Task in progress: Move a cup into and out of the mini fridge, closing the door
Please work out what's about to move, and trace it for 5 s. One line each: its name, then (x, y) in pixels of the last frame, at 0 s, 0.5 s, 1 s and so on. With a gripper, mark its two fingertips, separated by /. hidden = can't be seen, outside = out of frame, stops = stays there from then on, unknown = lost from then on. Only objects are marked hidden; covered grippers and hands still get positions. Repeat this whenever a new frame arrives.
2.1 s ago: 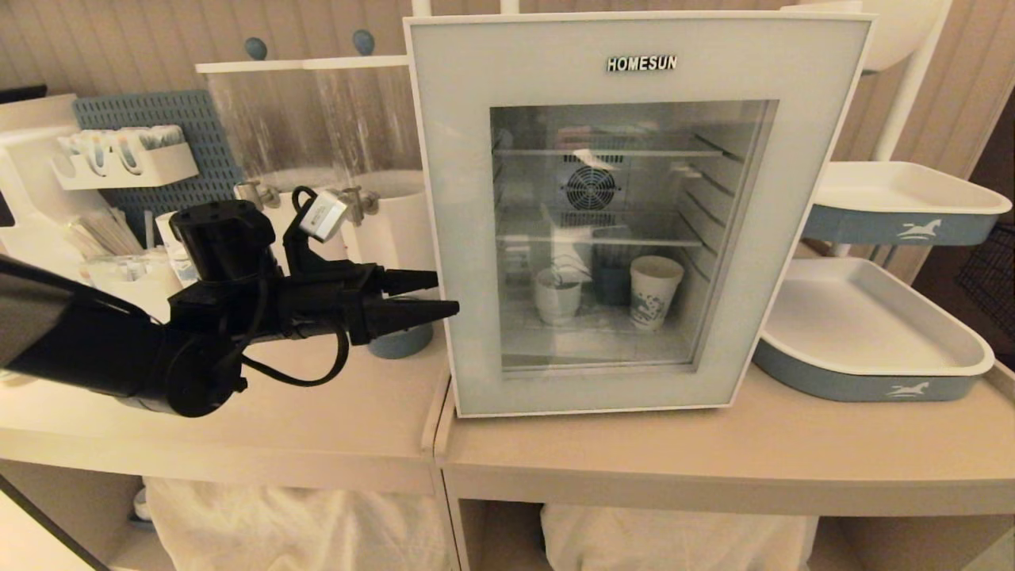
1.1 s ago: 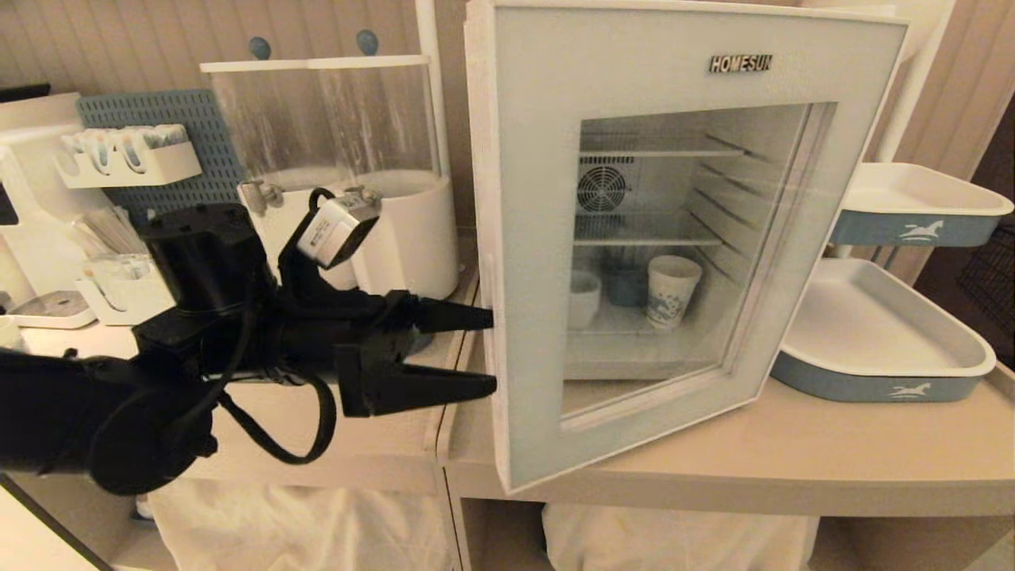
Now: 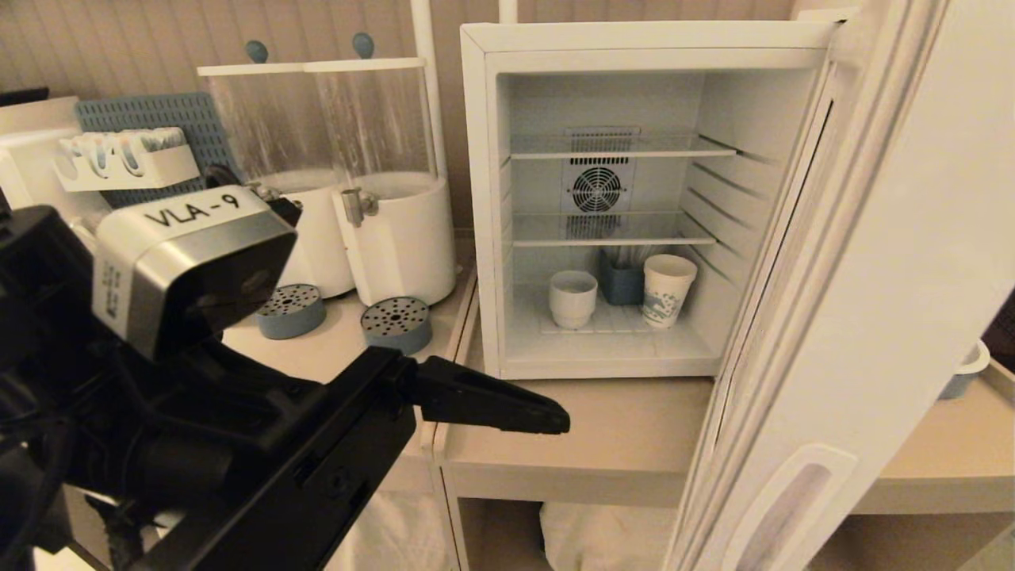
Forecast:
mini fridge glass door: (848, 301) (851, 301) (860, 301) (869, 304) (877, 308) (880, 309) (880, 309) (880, 309) (901, 309) stops
robot's left gripper: (567, 403)/outside (584, 380)/(591, 560) (665, 447)/outside (742, 505)/outside (795, 546)/outside outside (707, 417)/outside (683, 367)/(768, 450) (824, 496)/outside (662, 347)/(745, 407) (486, 239)/(558, 232)

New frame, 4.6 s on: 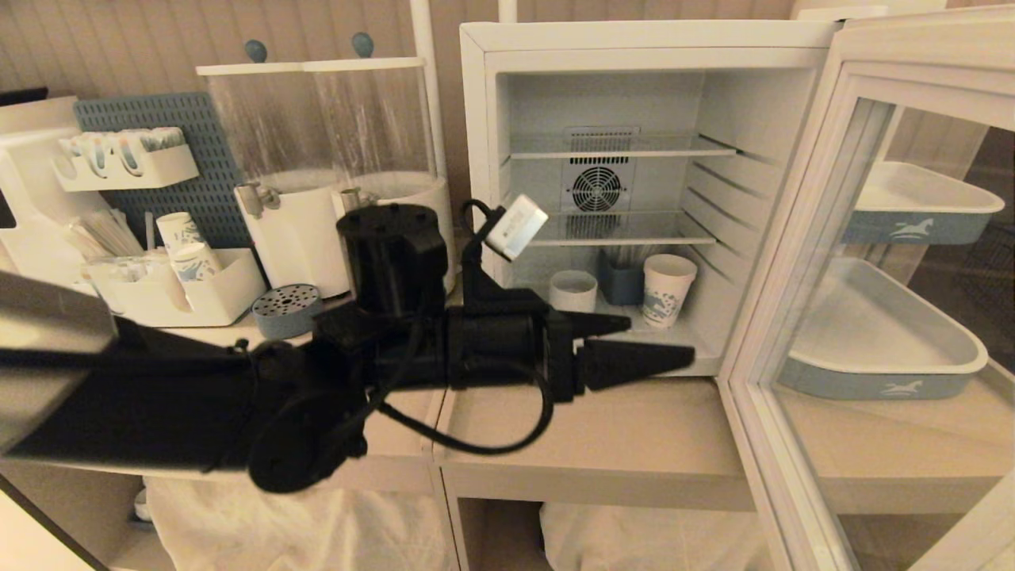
mini fridge glass door: (907, 309) (907, 309) (907, 309) (907, 309) (907, 309) (907, 309) (907, 309) (892, 299) (857, 274) (848, 258) (904, 270)
white ceramic cup: (573, 298) (573, 298) (573, 298) (573, 298) (573, 298) (573, 298) (573, 298) (570, 289) (567, 269) (584, 256) (638, 254)
robot's left gripper: (625, 314)/(696, 346) (444, 230)/(522, 226) (179, 167)/(271, 174) outside outside outside outside outside stops

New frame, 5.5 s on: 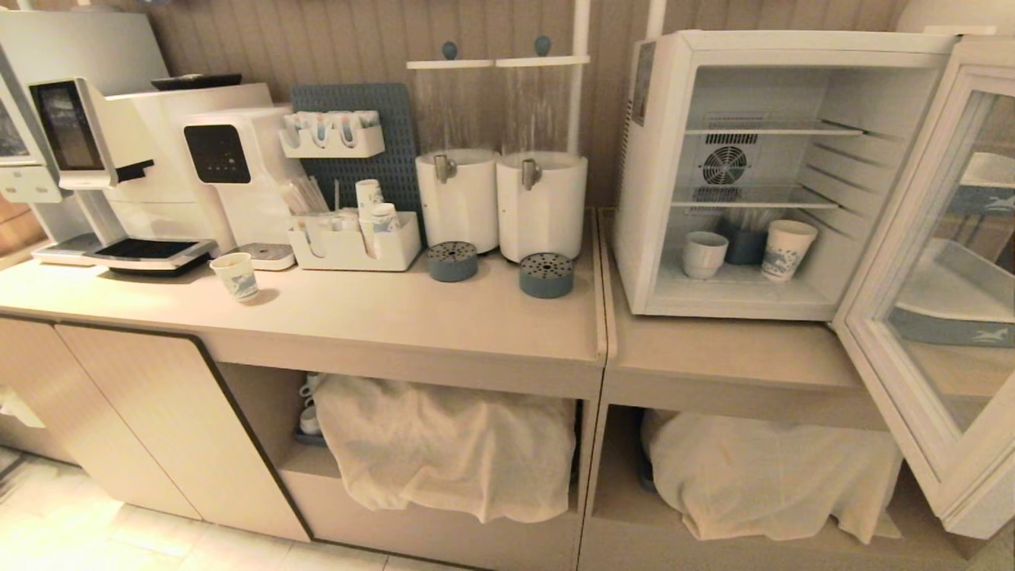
mini fridge glass door: (948, 282) (974, 280) (978, 301) (942, 246) (953, 274) (971, 321) (984, 368) (986, 377) stops
white ceramic cup: (704, 254) (756, 252) (777, 252) (706, 242) (721, 257) (747, 278) (773, 299) (779, 303) stops
robot's right gripper: outside outside outside outside outside outside outside outside outside (972, 317)/(974, 317) (825, 363)/(837, 363)

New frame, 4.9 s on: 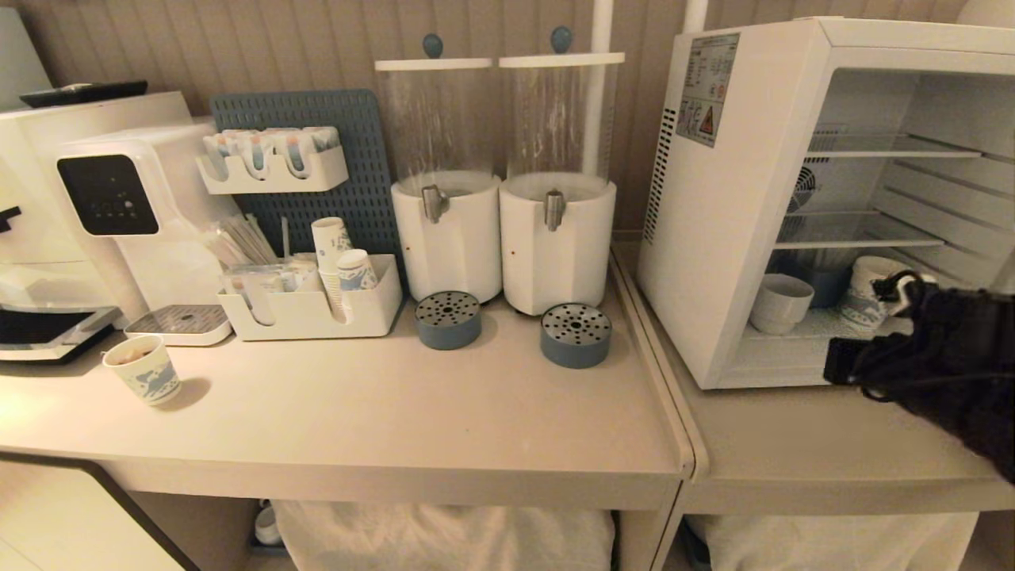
robot's right gripper: (835, 357)/(837, 357) (806, 362)/(851, 363) (793, 366)/(848, 375) (798, 351)/(857, 362) (774, 349)/(828, 346) (760, 346)/(812, 336) (749, 333)/(800, 325) (747, 321)/(797, 314) (747, 308)/(796, 303) (737, 317)/(786, 311) (723, 328)/(773, 318)

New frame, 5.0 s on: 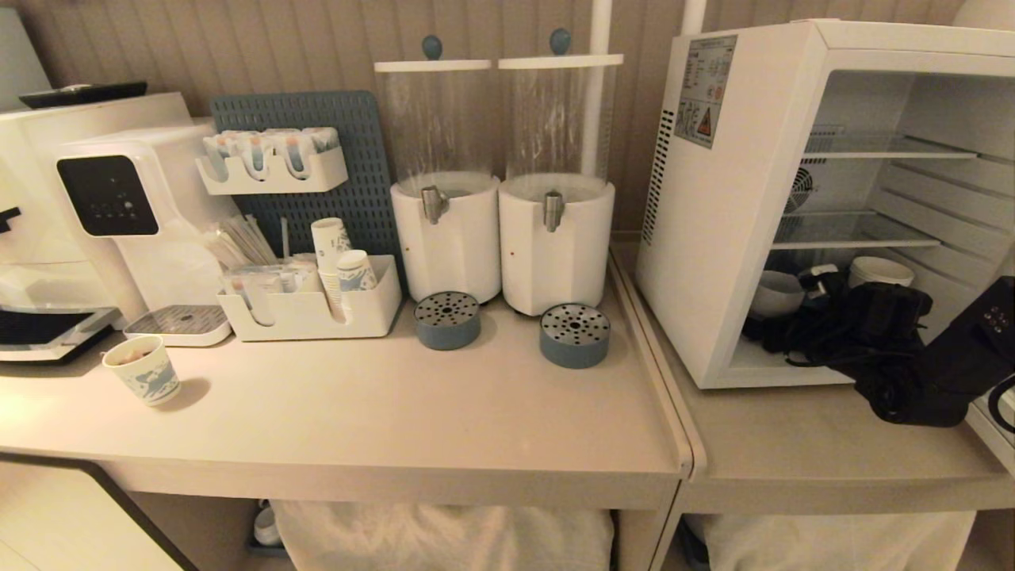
white ceramic cup: (774, 298) (776, 297) (777, 296) (779, 295) (781, 296) (782, 298) (792, 308) (856, 331) (964, 353) hidden hidden
robot's right gripper: (723, 328)/(773, 318) (725, 318)/(776, 309) (734, 309)/(786, 301) (736, 308)/(788, 301) (736, 308)/(788, 300) (742, 309)/(781, 304) (747, 323)/(785, 318) (782, 344)/(822, 337) (877, 375)/(920, 355) outside outside

